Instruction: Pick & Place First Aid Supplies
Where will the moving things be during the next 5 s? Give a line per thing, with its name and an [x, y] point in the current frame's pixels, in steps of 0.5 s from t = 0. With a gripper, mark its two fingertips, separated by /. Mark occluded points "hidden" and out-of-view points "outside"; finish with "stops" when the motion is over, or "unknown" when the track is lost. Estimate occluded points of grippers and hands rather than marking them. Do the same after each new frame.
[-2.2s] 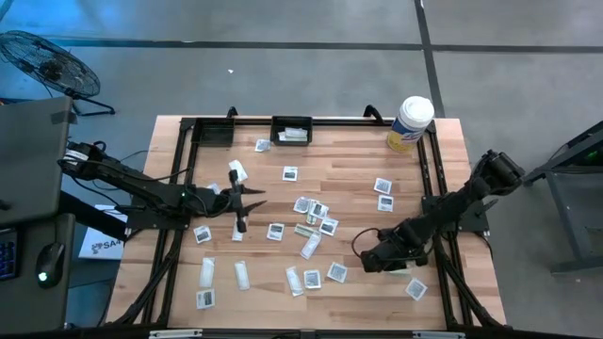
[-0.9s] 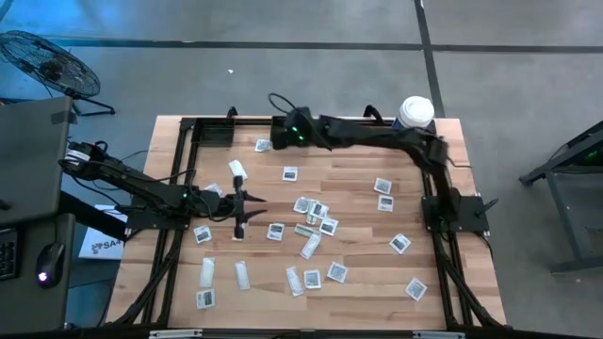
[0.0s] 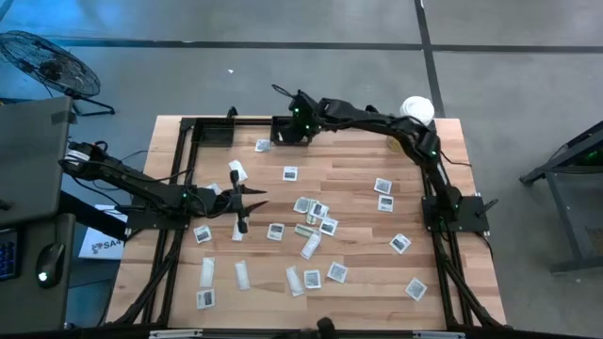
robot's left gripper: [267, 193]/[268, 201] [267, 189]/[268, 197] [269, 198]/[270, 206] [269, 201]/[270, 210] [269, 202]/[270, 210] [269, 202]/[270, 210] [269, 205]/[269, 213] [269, 207]/[269, 215] [269, 207]/[269, 215] [263, 207]/[262, 215] [254, 215]/[252, 223]
robot's right gripper: [293, 137]/[299, 135] [319, 187]/[323, 182] [317, 242]/[319, 235] [310, 269]/[313, 260] [301, 275]/[303, 265] [302, 266]/[305, 257] [304, 259]/[308, 251] [305, 256]/[307, 253] [306, 256]/[306, 256] [294, 214]/[294, 214] [290, 129]/[290, 129]

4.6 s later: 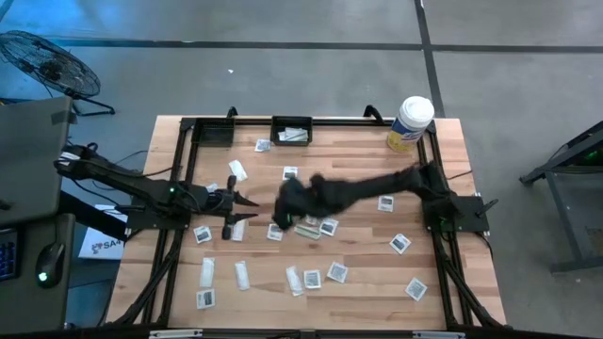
robot's left gripper: [259, 206]/[258, 214] [254, 216]/[252, 224] [254, 212]/[253, 220] [255, 205]/[254, 213] [255, 205]/[255, 213] [255, 199]/[255, 207] stops
robot's right gripper: [291, 196]/[291, 196] [295, 126]/[295, 126] [296, 132]/[297, 132] [290, 139]/[296, 135] [292, 134]/[296, 133] [292, 136]/[297, 136] [289, 140]/[294, 140] [286, 141]/[291, 140] [290, 142]/[295, 142] [288, 141]/[292, 141] [284, 136]/[288, 135]

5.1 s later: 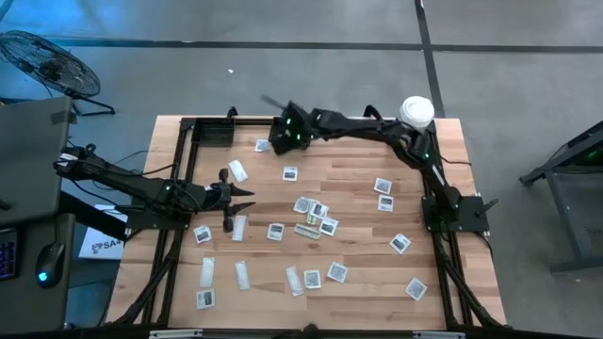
robot's right gripper: [283, 145]/[288, 143] [298, 212]/[301, 207] [305, 244]/[307, 238] [315, 239]/[314, 231] [319, 242]/[317, 235] [319, 238]/[317, 234] [319, 243]/[319, 243] [300, 184]/[300, 184] [297, 138]/[297, 137] [304, 143]/[304, 142] [314, 145]/[316, 140]

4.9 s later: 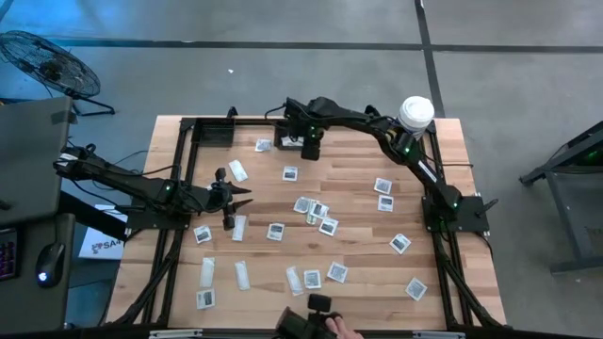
robot's right gripper: [313, 145]/[314, 140] [323, 141]/[325, 136] [310, 149]/[312, 143] [296, 217]/[298, 210] [280, 271]/[281, 263] [298, 265]/[300, 258] [303, 253]/[305, 246] [313, 229]/[315, 222] [311, 229]/[313, 222] [311, 225]/[312, 222] [309, 224]/[310, 220]

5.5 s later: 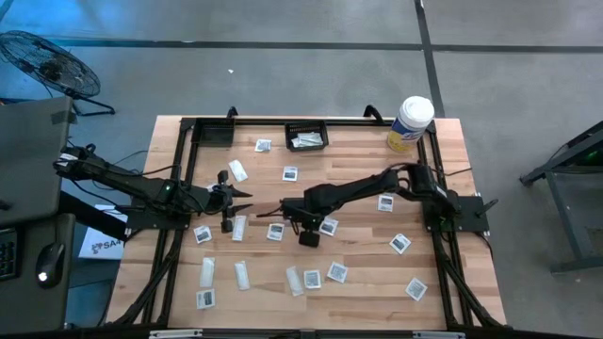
robot's left gripper: [252, 196]/[253, 204] [252, 196]/[253, 204] [251, 197]/[252, 204] [251, 197]/[252, 204] [251, 197]/[252, 205] [251, 200]/[252, 208] [251, 200]/[251, 208] [251, 202]/[251, 210] [236, 224]/[236, 230] [236, 241]/[235, 246] [239, 235]/[237, 245]
robot's right gripper: [314, 228]/[314, 227] [301, 230]/[301, 230] [292, 193]/[293, 193] [299, 141]/[299, 141] [306, 137]/[307, 136] [289, 138]/[294, 133] [300, 209]/[304, 202] [341, 251]/[347, 246] [328, 256]/[333, 250] [319, 253]/[322, 246] [312, 257]/[316, 250]

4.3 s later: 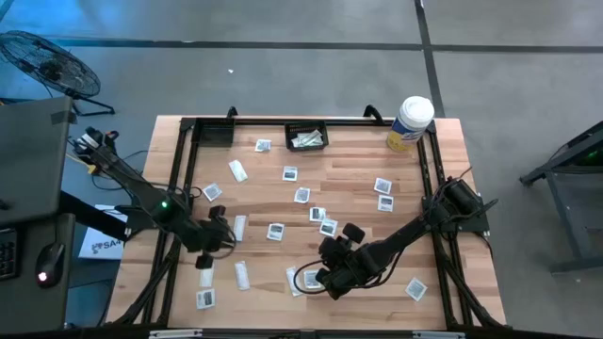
wrapped adhesive bandage: [239, 228] [239, 229] [239, 229] [242, 232] [270, 206] [302, 157] hidden [303, 140] stops
robot's left gripper: [234, 243]/[233, 246] [237, 235]/[236, 245] [240, 233]/[239, 240] [242, 238]/[242, 238] [272, 219]/[272, 219] [308, 151]/[308, 151] [301, 134]/[301, 134] [302, 131]/[309, 133] [289, 155]/[295, 162] [259, 243]/[259, 252] [245, 286]/[244, 294]
robot's right gripper: [324, 249]/[328, 243] [313, 257]/[317, 250] [312, 257]/[315, 250] [311, 257]/[314, 250] [314, 263]/[317, 256] [315, 264]/[318, 257] [318, 271]/[321, 263] stops

